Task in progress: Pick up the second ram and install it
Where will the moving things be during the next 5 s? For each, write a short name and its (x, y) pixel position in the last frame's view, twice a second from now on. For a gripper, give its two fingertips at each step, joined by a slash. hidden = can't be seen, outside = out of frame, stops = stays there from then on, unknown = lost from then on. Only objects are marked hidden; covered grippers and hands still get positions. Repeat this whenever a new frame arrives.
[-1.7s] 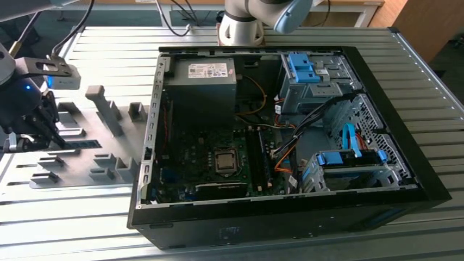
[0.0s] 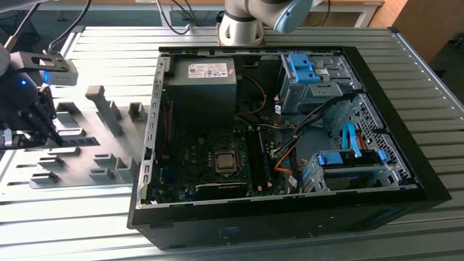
blue RAM stick: (61, 144) (60, 142) (59, 141) (58, 139) (57, 138) (56, 137) (54, 135) (53, 134) (50, 132) (48, 130) (45, 127)
gripper: (60, 148)/(59, 149) (59, 147)/(58, 148) (57, 145)/(57, 147) (56, 144)/(55, 146) (55, 143)/(54, 145) (54, 142)/(53, 144) (52, 141)/(52, 142) (51, 139)/(50, 141) (49, 137)/(48, 139) (46, 135)/(46, 137) (44, 133)/(43, 135)

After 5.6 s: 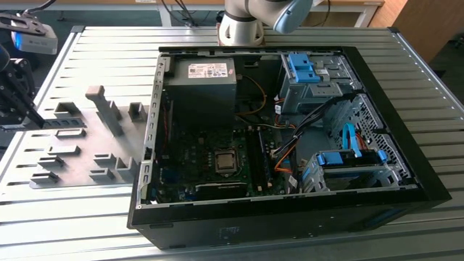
blue RAM stick: (43, 125) (40, 122) (36, 118) (33, 115) (28, 112) (24, 107) (18, 102) (13, 97) (8, 92) (7, 90) (5, 88)
gripper: (41, 130)/(41, 132) (38, 127)/(38, 129) (36, 125)/(35, 127) (32, 122)/(32, 124) (29, 118)/(28, 120) (24, 114)/(23, 116) (20, 110)/(19, 112) (15, 105)/(14, 107) (9, 100)/(8, 102) (5, 96)/(4, 98) (5, 96)/(4, 98)

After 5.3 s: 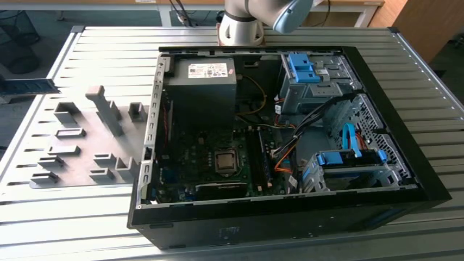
blue RAM stick: (4, 87) (6, 87) (9, 87) (11, 87) (13, 87) (16, 87) (18, 87) (19, 87) (20, 87) stops
gripper: (6, 96)/(4, 98) (8, 96)/(7, 98) (10, 96)/(9, 98) (12, 96)/(11, 98) (14, 96)/(13, 98) (16, 96)/(15, 98) (18, 96)/(17, 98) (20, 96)/(19, 98) stops

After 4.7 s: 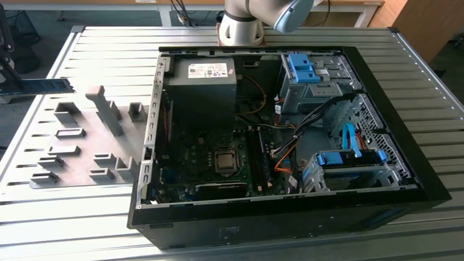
blue RAM stick: (20, 87) (25, 87) (31, 87) (37, 87) (43, 87) (50, 87) (56, 86) (63, 86) (71, 86) (79, 86) (86, 86)
gripper: (21, 95)/(20, 97) (24, 95)/(23, 97) (29, 95)/(28, 97) (38, 95)/(37, 97) (44, 95)/(43, 97) (50, 95)/(49, 96) (57, 94)/(56, 96) (64, 94)/(63, 96) (71, 94)/(70, 96) (79, 93)/(78, 95) (87, 93)/(86, 95)

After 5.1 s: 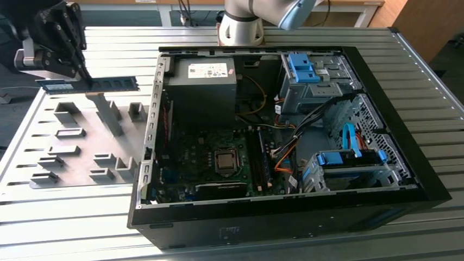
blue RAM stick: (88, 86) (96, 85) (104, 85) (111, 85) (118, 84) (126, 84) (136, 84) (145, 84) (154, 83) (162, 83) (170, 83)
gripper: (88, 93)/(87, 95) (96, 93)/(95, 95) (103, 93)/(103, 94) (110, 92)/(109, 94) (116, 92)/(116, 94) (123, 92)/(123, 94) (131, 92)/(131, 93) (143, 91)/(143, 93) (152, 91)/(152, 93) (160, 91)/(160, 92) (168, 90)/(168, 92)

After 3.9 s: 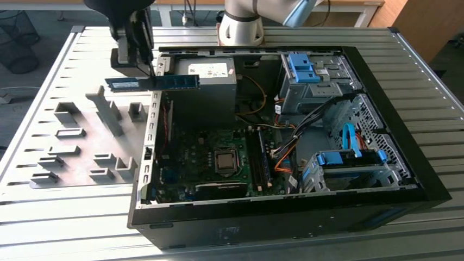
blue RAM stick: (152, 83) (160, 83) (168, 83) (177, 82) (185, 82) (194, 82) (202, 82) (211, 81) (220, 81) (229, 81) (235, 81)
gripper: (150, 91)/(150, 93) (159, 91)/(158, 92) (167, 90)/(167, 92) (174, 90)/(174, 92) (181, 90)/(181, 92) (188, 90)/(188, 91) (196, 89)/(196, 91) (207, 89)/(207, 91) (215, 88)/(216, 90) (224, 88)/(224, 90) (231, 88)/(231, 90)

